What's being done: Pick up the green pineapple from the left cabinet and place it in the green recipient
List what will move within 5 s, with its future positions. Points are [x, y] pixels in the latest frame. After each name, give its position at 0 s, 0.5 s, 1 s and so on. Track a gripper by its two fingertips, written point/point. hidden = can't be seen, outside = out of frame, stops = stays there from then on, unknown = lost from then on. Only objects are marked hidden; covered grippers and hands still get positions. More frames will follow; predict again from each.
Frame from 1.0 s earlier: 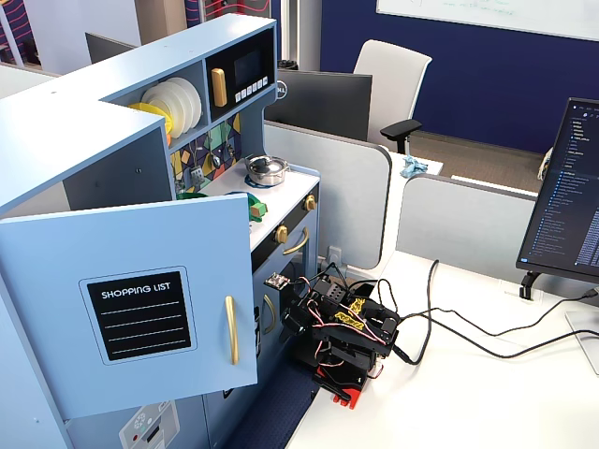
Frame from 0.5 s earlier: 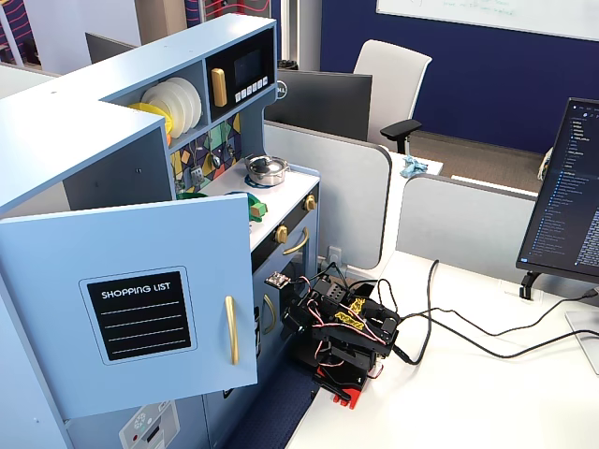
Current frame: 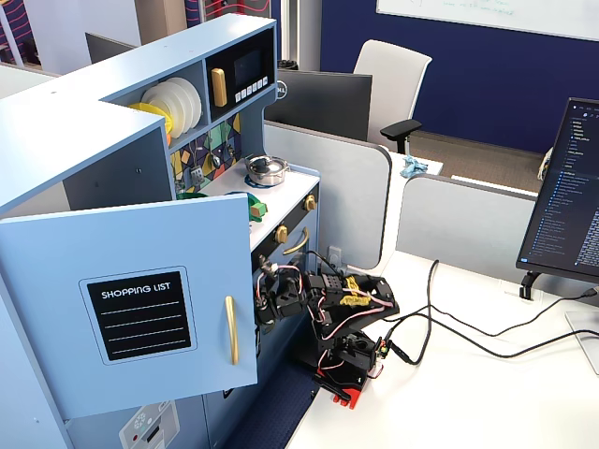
black robot gripper: [242, 343]/[241, 339] [217, 321]/[216, 316] [200, 323]/[199, 314] [183, 325]/[185, 308] [171, 322]/[173, 301] [165, 321]/[168, 299] [160, 319]/[162, 297] [153, 318]/[156, 297] [145, 316]/[148, 300] [151, 304]/[153, 293] [175, 285]/[177, 274]

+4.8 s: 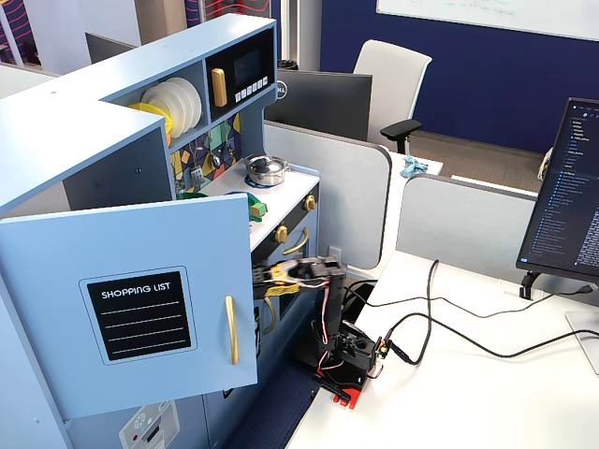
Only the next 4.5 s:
black robot gripper: [162, 290]/[164, 279] [195, 278]/[197, 268] [211, 261]/[213, 252] [201, 239]/[206, 230] [191, 216]/[198, 207] [192, 216]/[200, 207] [211, 249]/[215, 241] [236, 290]/[236, 283] [267, 332]/[266, 328] [279, 342]/[277, 338]

